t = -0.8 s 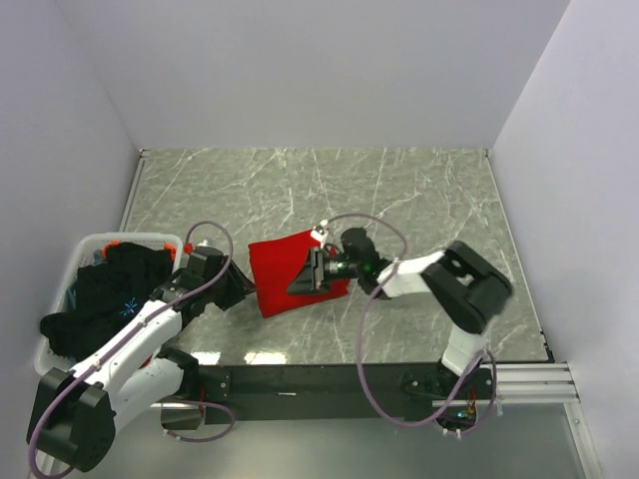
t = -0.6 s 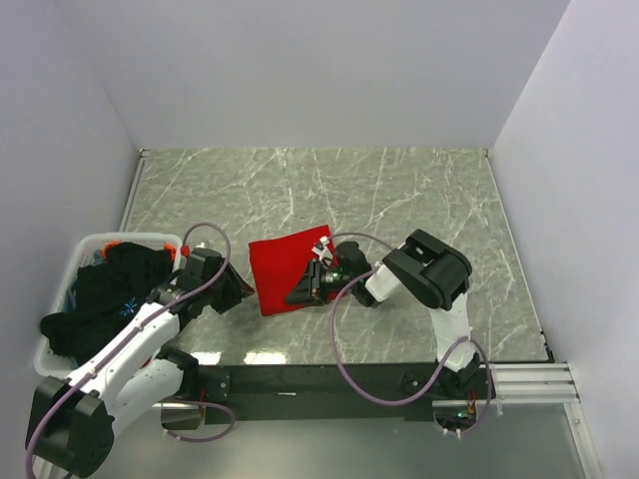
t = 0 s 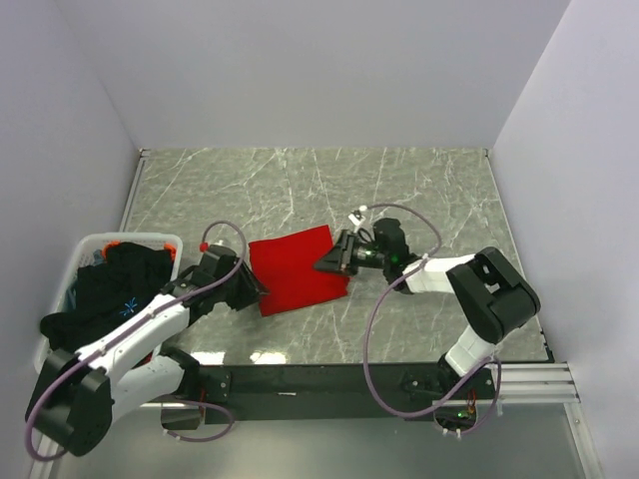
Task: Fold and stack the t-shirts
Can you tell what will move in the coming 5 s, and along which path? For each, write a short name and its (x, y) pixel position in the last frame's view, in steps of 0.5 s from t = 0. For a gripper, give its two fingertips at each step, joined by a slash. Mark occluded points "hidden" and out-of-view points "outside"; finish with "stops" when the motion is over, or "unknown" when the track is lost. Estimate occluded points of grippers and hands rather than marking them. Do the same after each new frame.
folded red t-shirt: (298, 271) (298, 271) (298, 271) (296, 267) (283, 250) (241, 218) (194, 205) (176, 200) (170, 200) (166, 199) (162, 198)
robot's left gripper: (260, 298)/(268, 292) (264, 307)/(268, 304) (245, 310)/(264, 296) (262, 304)/(270, 300) (243, 254)/(243, 254) (196, 214)/(196, 214) (152, 213)/(152, 213) (128, 205)/(131, 203) (135, 193)/(159, 178) (186, 199)/(212, 195) (195, 210)/(207, 210)
robot's right gripper: (312, 266)/(314, 268) (336, 287)/(338, 289) (360, 257)/(373, 260) (381, 278)/(395, 280) (384, 280)/(399, 282) (387, 275)/(402, 276) (393, 258)/(409, 258) (396, 257)/(412, 258) (398, 255)/(413, 256) (398, 262)/(413, 263) (397, 263)/(412, 264)

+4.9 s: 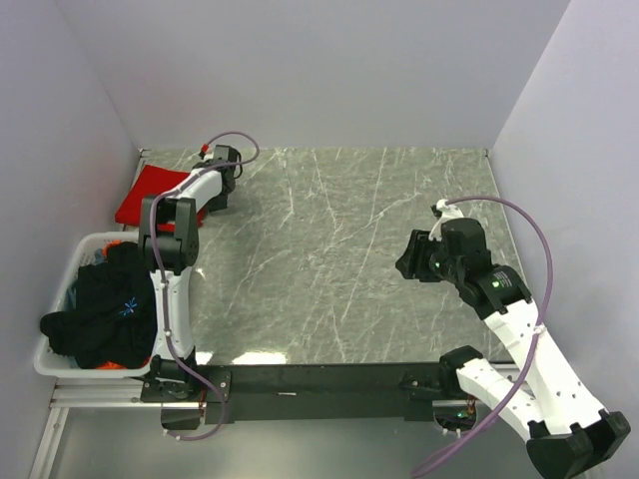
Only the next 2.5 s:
robot's left gripper: (195, 210)/(209, 210) (189, 202)/(193, 202) (175, 196)/(199, 195) (193, 180)/(226, 170) (150, 225)/(187, 205) (115, 273)/(149, 254)
robot's right gripper: (397, 263)/(413, 264) (395, 265)/(410, 265) (395, 264)/(410, 264) (411, 255)/(427, 255) (445, 257)/(473, 260) (480, 268)/(512, 275)

